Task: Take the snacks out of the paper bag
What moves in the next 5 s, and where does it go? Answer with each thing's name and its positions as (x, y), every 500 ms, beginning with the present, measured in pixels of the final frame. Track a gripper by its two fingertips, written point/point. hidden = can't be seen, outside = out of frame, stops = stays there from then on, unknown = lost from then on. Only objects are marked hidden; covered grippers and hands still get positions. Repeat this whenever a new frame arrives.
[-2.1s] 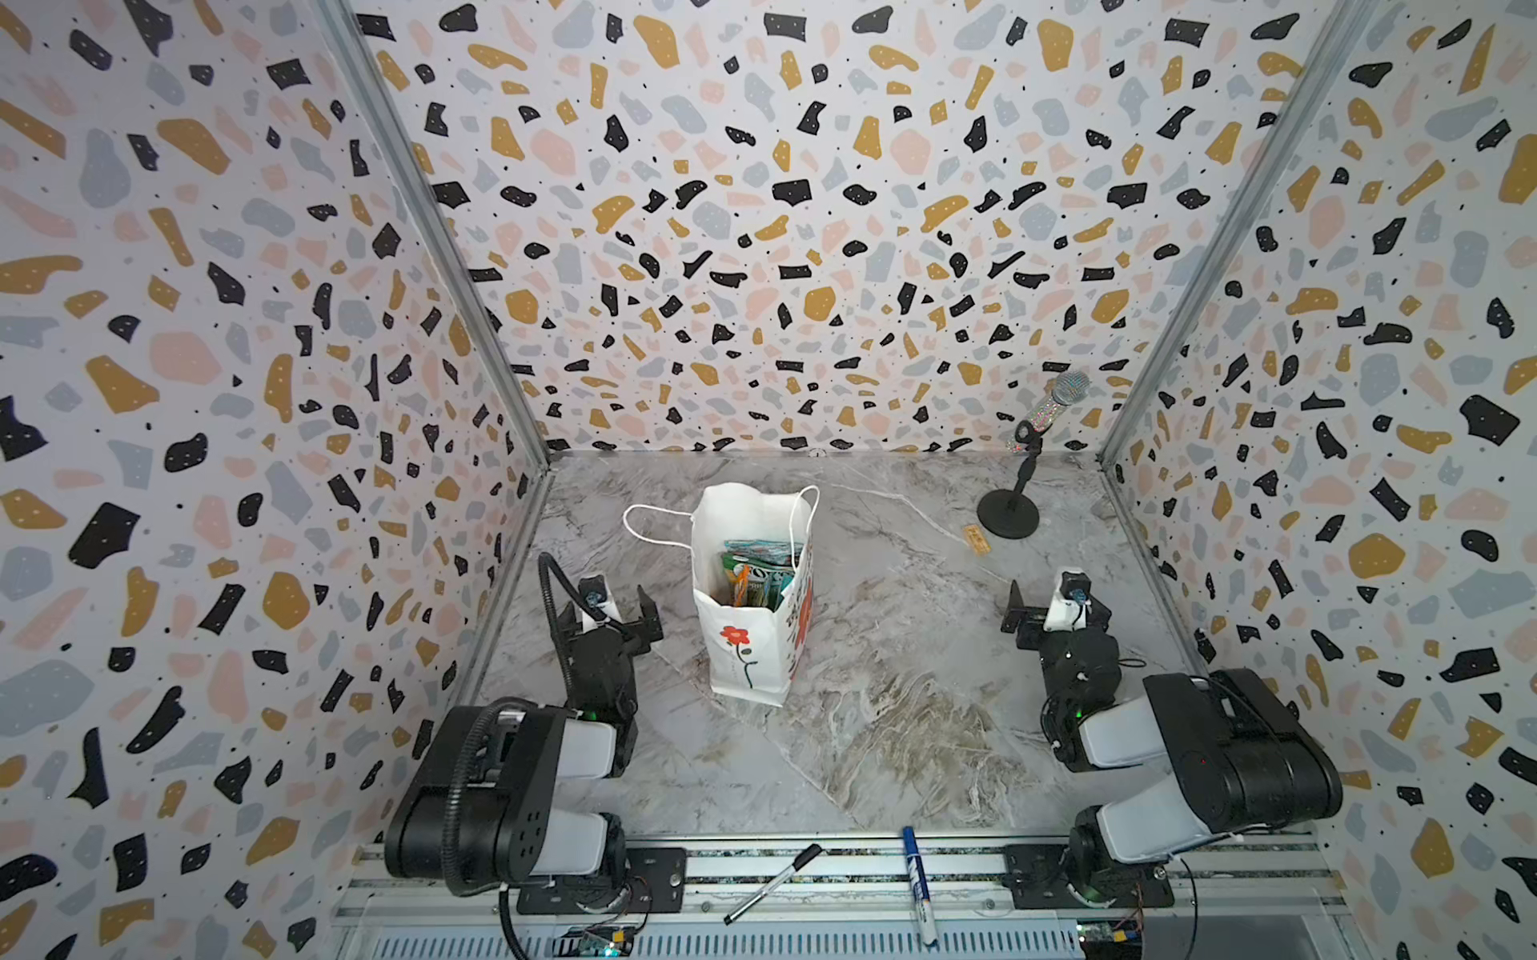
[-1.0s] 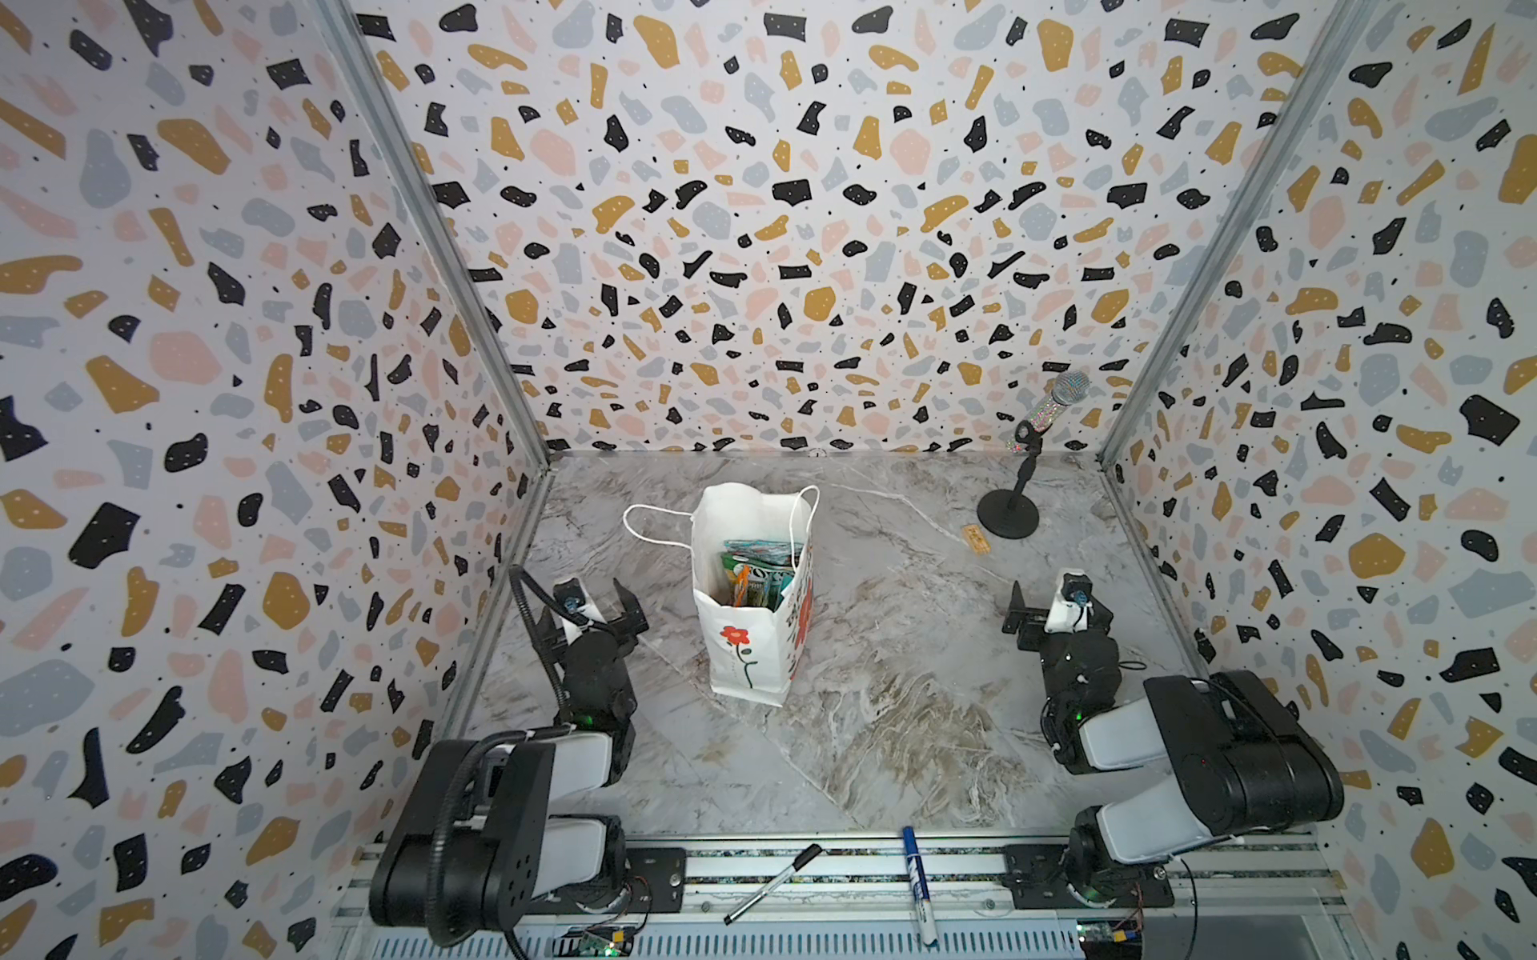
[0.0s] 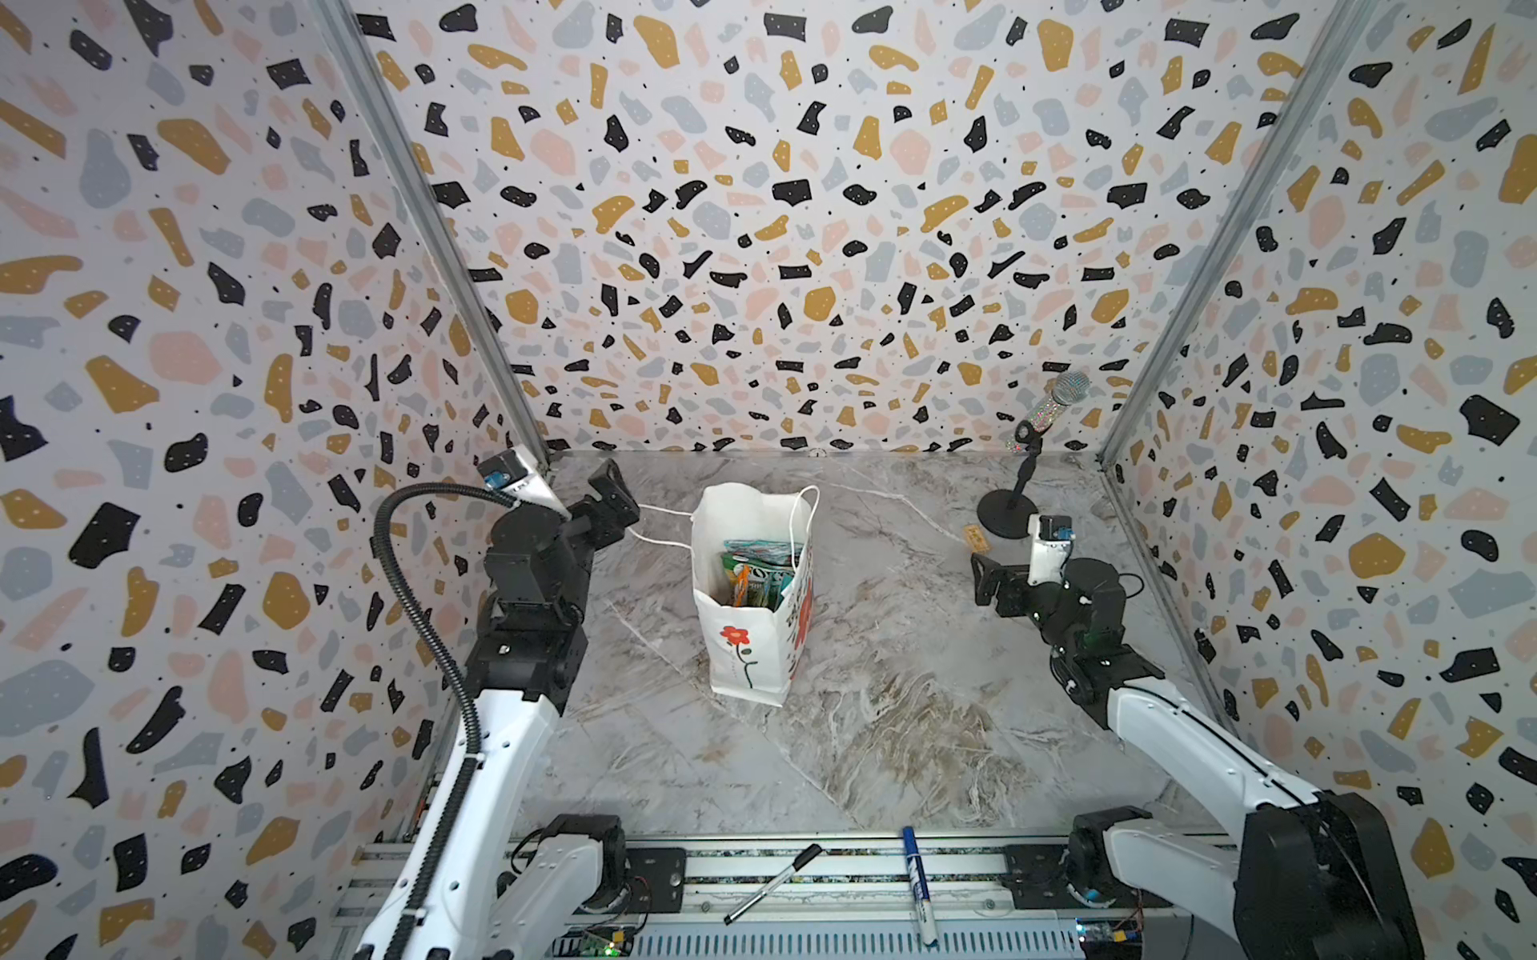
white flowered paper bag: (752, 593) (752, 593) (752, 593) (750, 593) (737, 567) (722, 535) (720, 527) (736, 540) (750, 550) (757, 564) (768, 595)
green and yellow snack packet: (759, 552) (759, 552) (759, 552) (761, 552) (754, 529) (742, 502) (744, 502) (768, 525) (780, 543) (781, 555) (783, 576)
teal snack packet: (766, 569) (766, 569) (766, 569) (766, 569) (755, 546) (739, 516) (738, 514) (760, 541) (771, 558) (773, 569) (778, 590)
orange snack packet: (740, 583) (740, 583) (740, 583) (740, 581) (730, 559) (714, 531) (710, 525) (724, 542) (736, 561) (735, 564) hidden
green and yellow snack packet: (761, 593) (761, 593) (761, 593) (761, 591) (748, 570) (730, 542) (731, 541) (752, 563) (761, 576) (766, 584) (776, 602)
robot's left gripper: (557, 489)/(616, 463) (632, 494)/(653, 483) (654, 494)/(654, 494) (659, 468)/(659, 468) (676, 428)/(676, 428) (695, 400)/(695, 400) (727, 418)/(727, 418) (759, 452)/(759, 452) (793, 489)/(793, 489) (801, 503)/(801, 503) (798, 506)/(798, 506)
robot's right gripper: (973, 556)/(1028, 553) (949, 567)/(1000, 559) (919, 578)/(966, 565) (837, 625)/(870, 603) (786, 602)/(814, 588) (747, 573)/(773, 564) (767, 592)/(796, 585) (874, 573)/(907, 570) (901, 552)/(941, 546) (861, 546)/(899, 525) (814, 598)/(839, 570)

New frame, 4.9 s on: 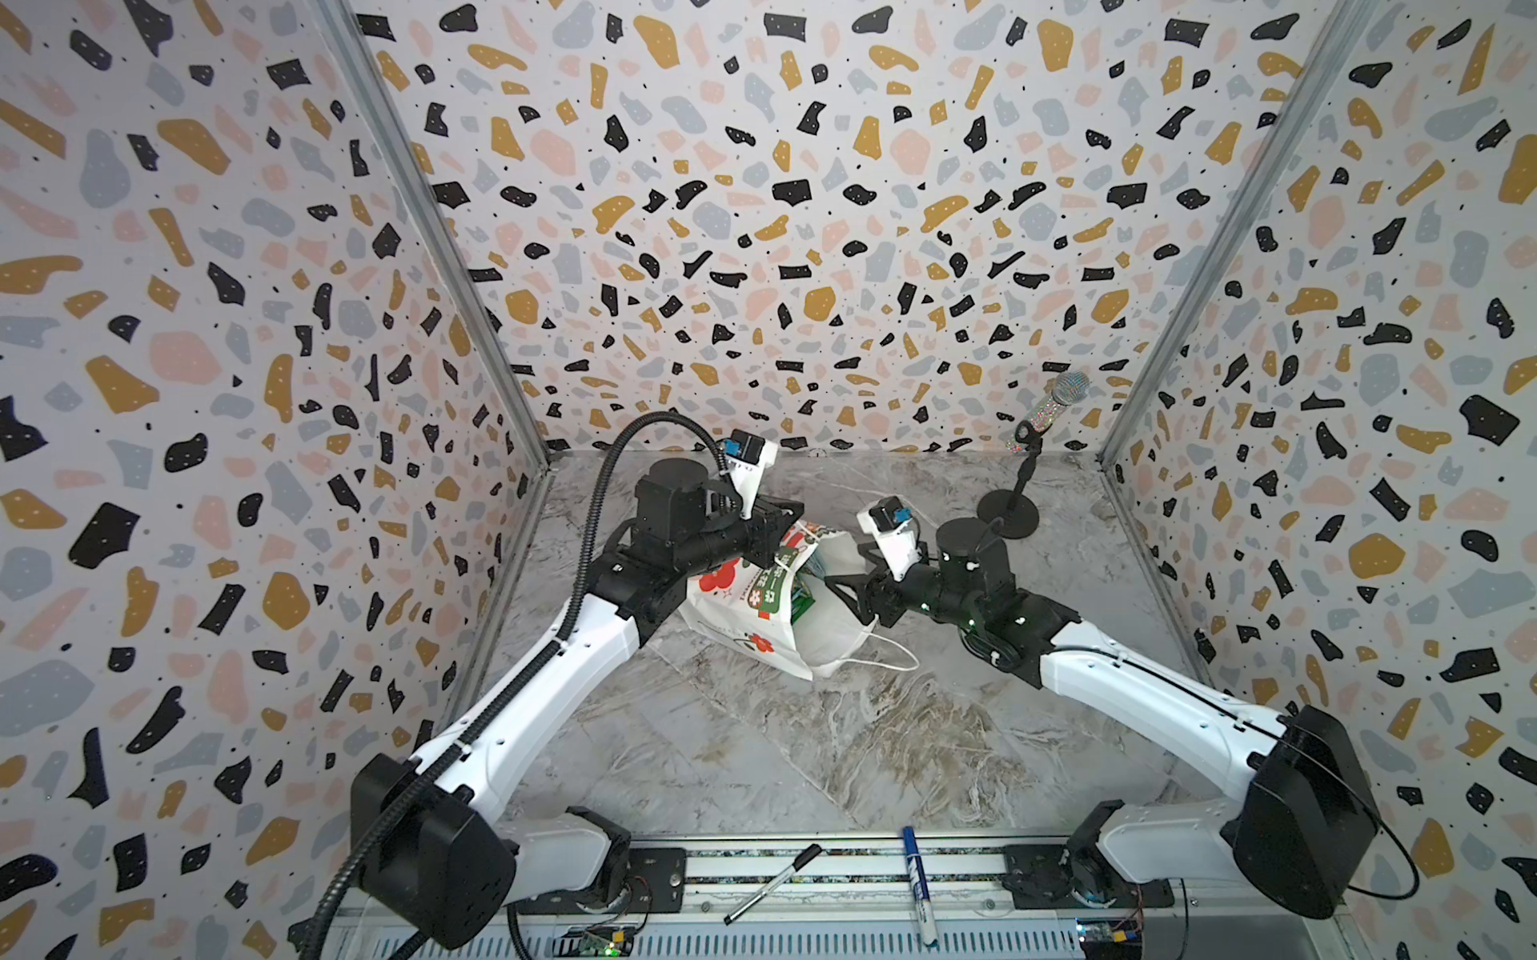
robot's left gripper: (801, 508)/(801, 508) (788, 502)/(788, 502) (775, 499)/(775, 499) (762, 503)/(762, 503) stops
robot's right gripper: (824, 582)/(854, 554) (805, 625)/(820, 607) (762, 649)/(776, 631) (748, 645)/(762, 626) (790, 579)/(807, 568) (791, 576)/(801, 570) (786, 572)/(796, 566) (771, 574)/(791, 561) (742, 627)/(763, 606) (775, 585)/(794, 573) (782, 574)/(797, 566)

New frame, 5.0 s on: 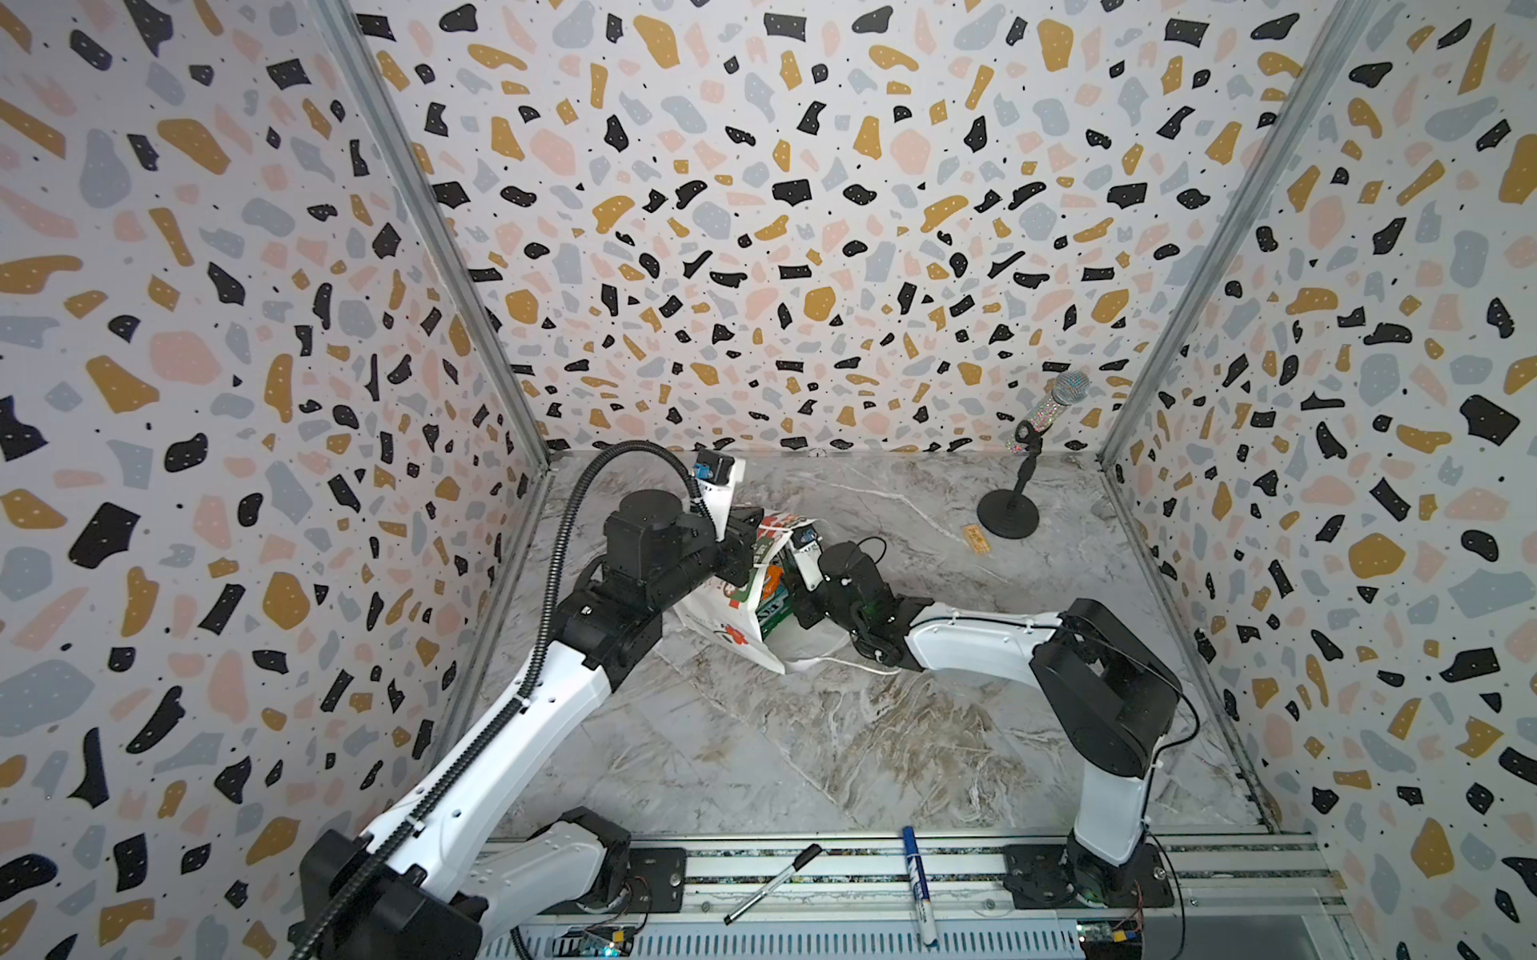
green and yellow snack packet: (778, 569) (778, 569) (780, 570) (793, 565) (810, 564) (889, 544) (910, 559) (886, 555) stops
robot's right gripper: (781, 575)/(797, 566) (782, 572)/(794, 566) (792, 580)/(793, 579) (809, 582)/(809, 582) (846, 571)/(847, 570) (934, 542)/(934, 542) (957, 553)/(957, 553) (912, 562)/(912, 562) (902, 557)/(903, 557) (907, 555)/(928, 558) (893, 549)/(913, 540)

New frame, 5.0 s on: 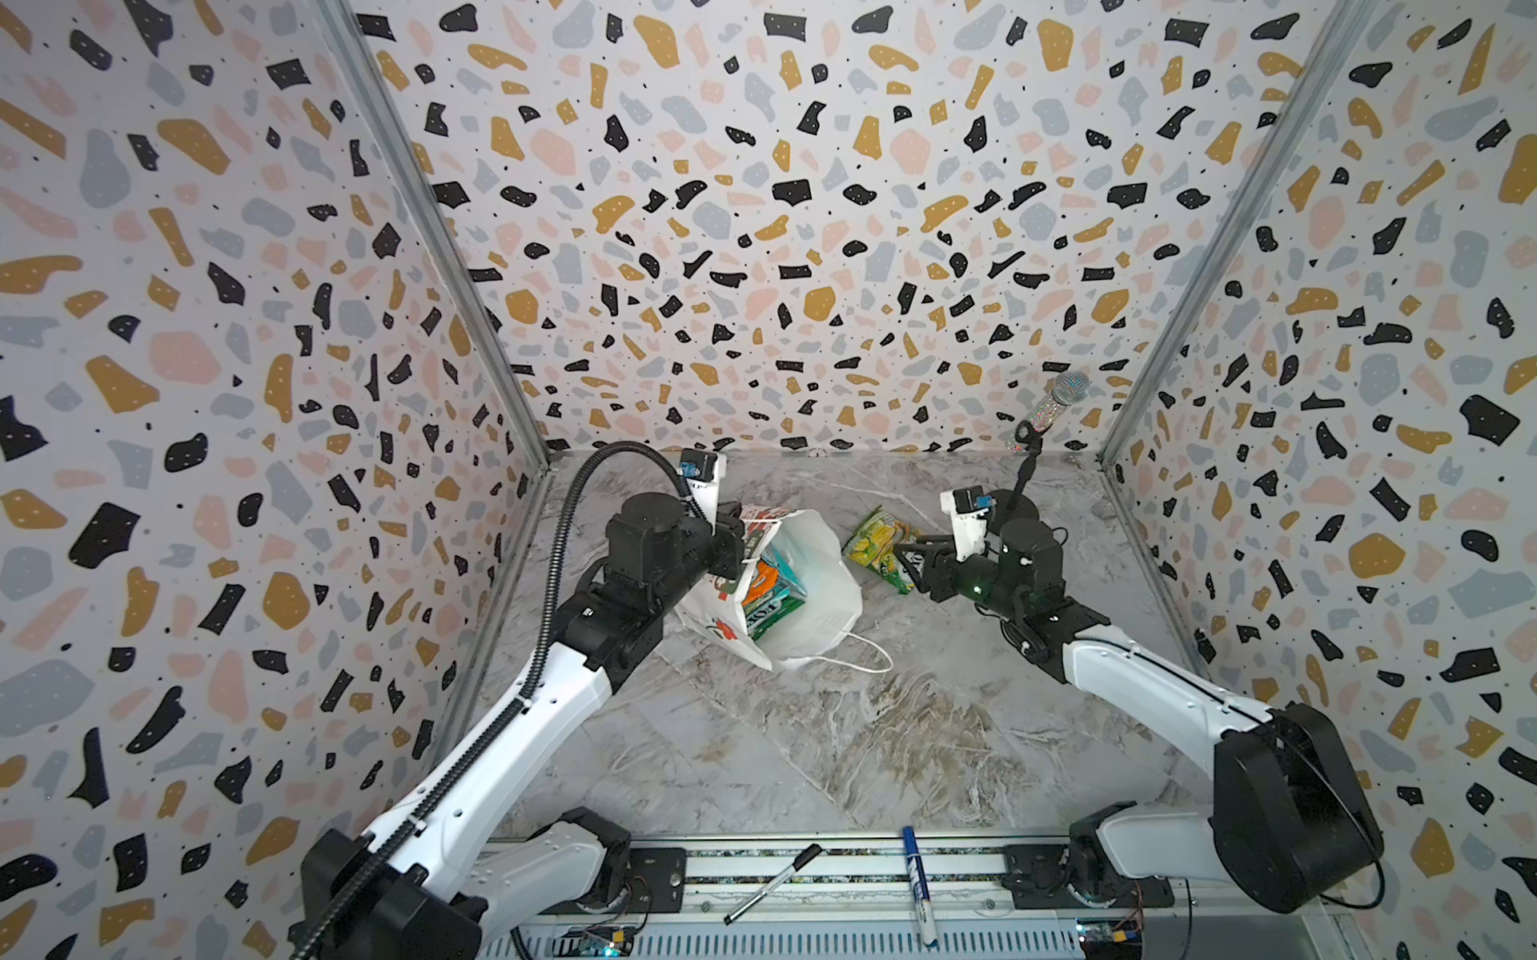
teal snack packet: (773, 581) (773, 581) (773, 581) (773, 581) (773, 581) (771, 574) (778, 580) (802, 590) (828, 600) (860, 582) (924, 571)
robot's right gripper: (895, 548)/(916, 540) (832, 586)/(847, 566) (782, 611)/(796, 590) (782, 593)/(794, 579) (783, 586)/(793, 576) (781, 573)/(786, 569) (793, 581)/(794, 580) (818, 580)/(818, 580) (852, 562)/(853, 561) (898, 541)/(898, 540) (983, 528)/(984, 528)

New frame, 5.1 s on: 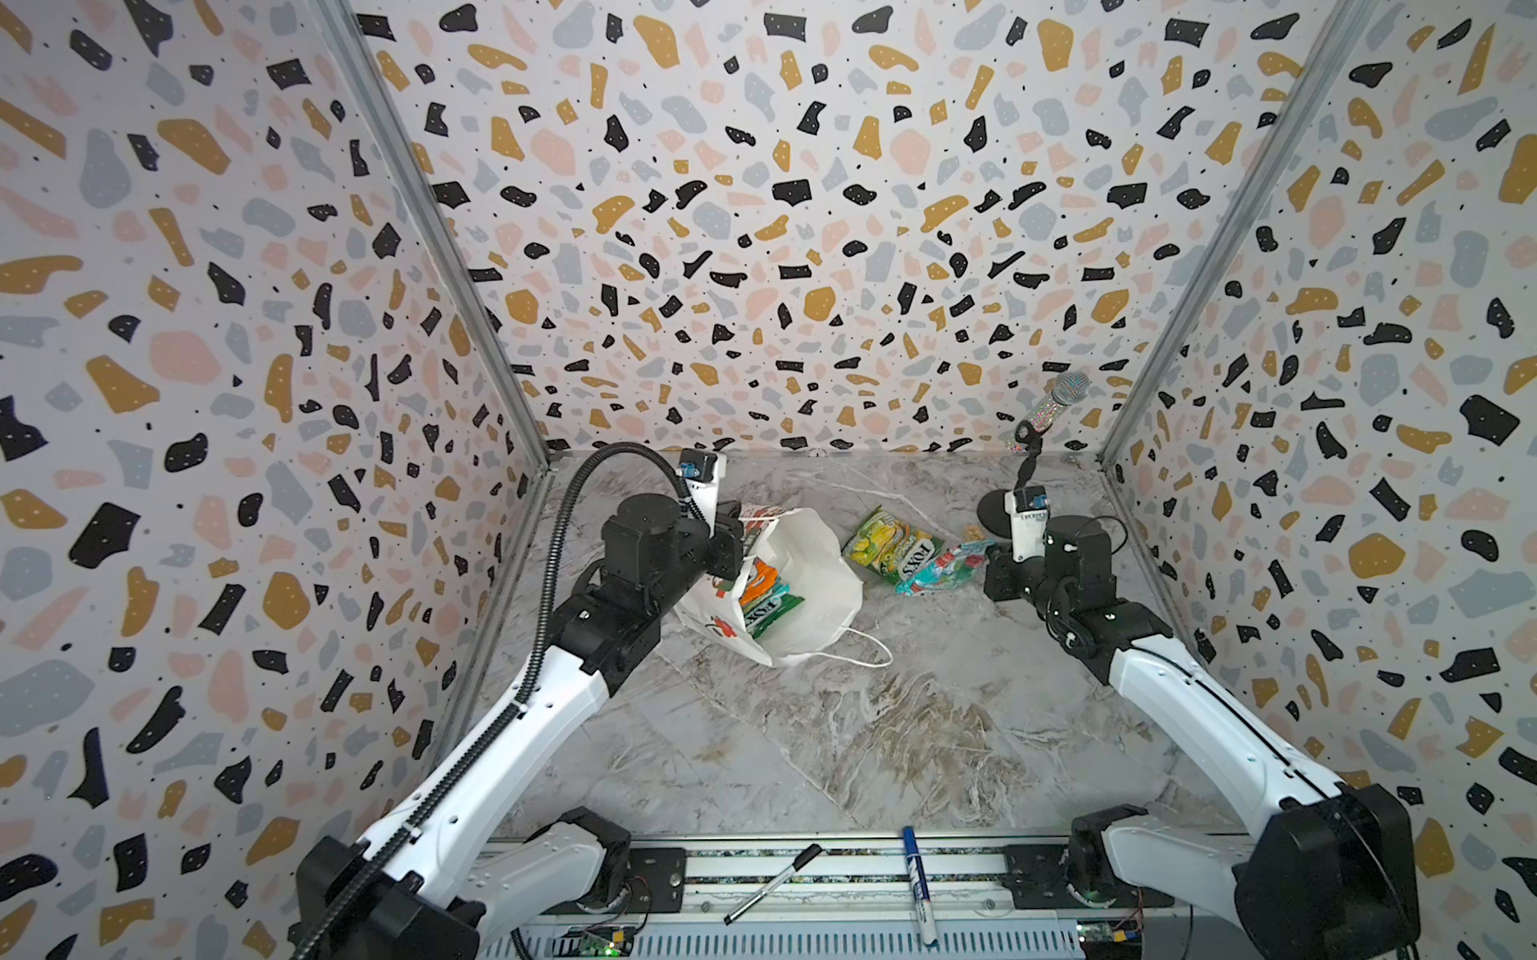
teal snack packet: (941, 569) (957, 578) (971, 575) (975, 577) (975, 590) stops
robot's right gripper: (985, 548)/(986, 548) (1001, 586)/(1001, 586) (1008, 596)/(1008, 597) (991, 600)/(996, 601) (1001, 596)/(1025, 604) (931, 582)/(953, 578) (835, 605)/(848, 592) (785, 615)/(799, 606) (766, 597)/(778, 594) (757, 597)/(769, 598) (749, 596)/(760, 598)

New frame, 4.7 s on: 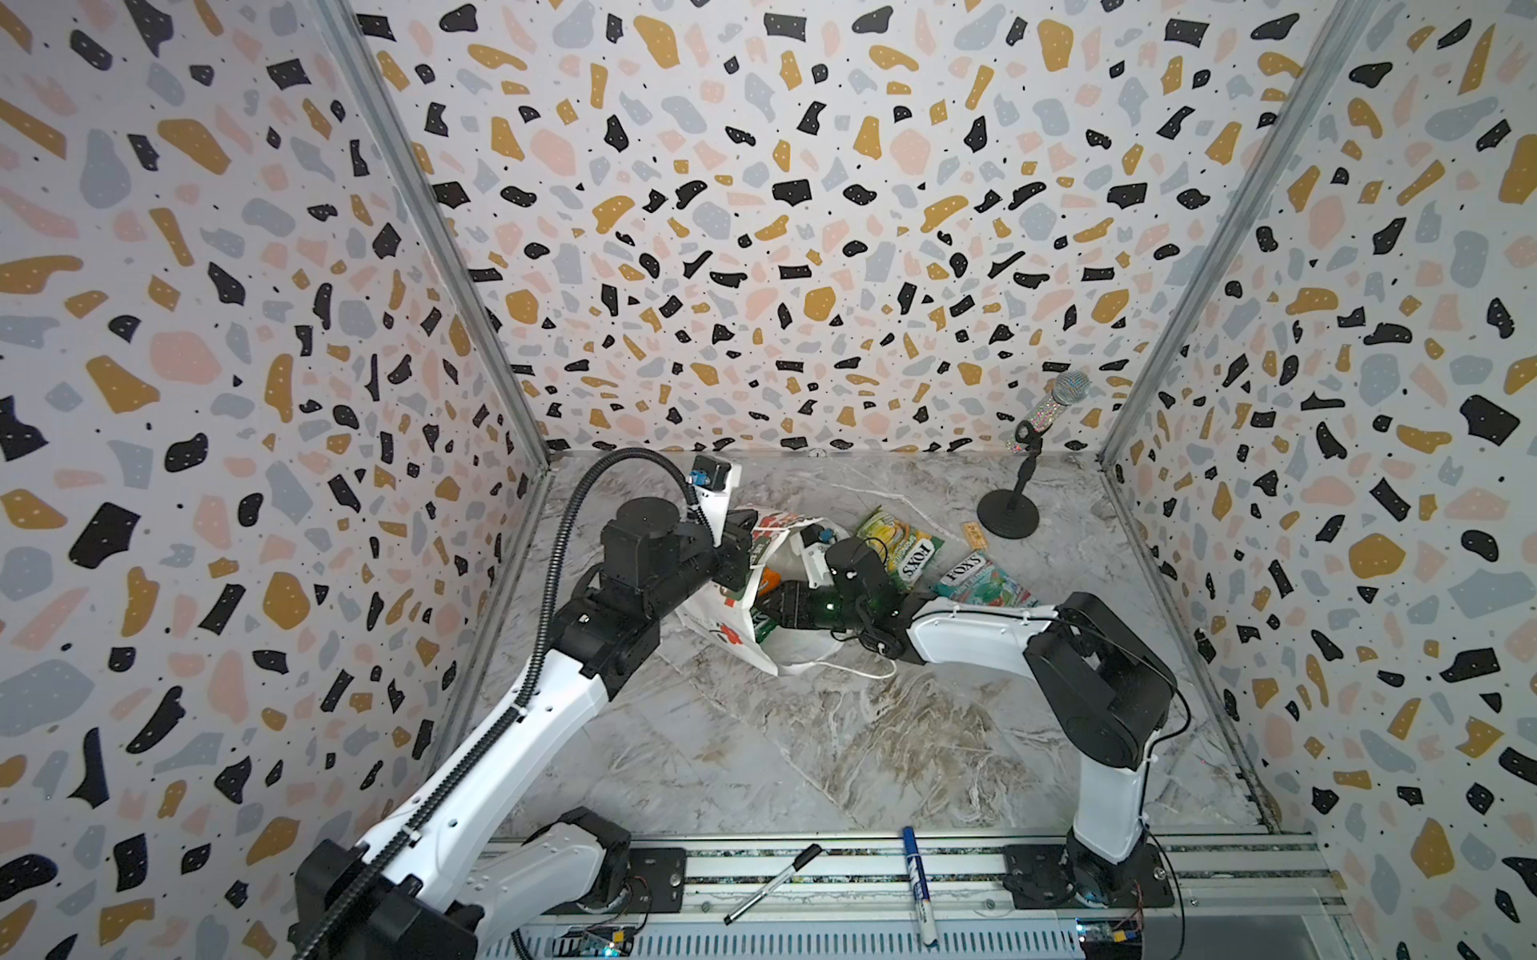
orange snack packet: (761, 586) (761, 584) (759, 583) (755, 583) (777, 567) (807, 548) (836, 528) (866, 561) (896, 594) (905, 624) (917, 640)
robot's left gripper: (755, 514)/(755, 514) (755, 514)/(755, 514) (753, 513)/(753, 513) (735, 505)/(735, 505) stops
robot's right gripper: (754, 601)/(767, 603) (747, 595)/(758, 597) (744, 587)/(744, 587) (752, 582)/(753, 582) (783, 575)/(783, 574) (804, 571)/(805, 570) (842, 511)/(843, 510) (935, 511)/(936, 511) (927, 575)/(927, 575) (916, 622)/(916, 622) (943, 646)/(944, 646)

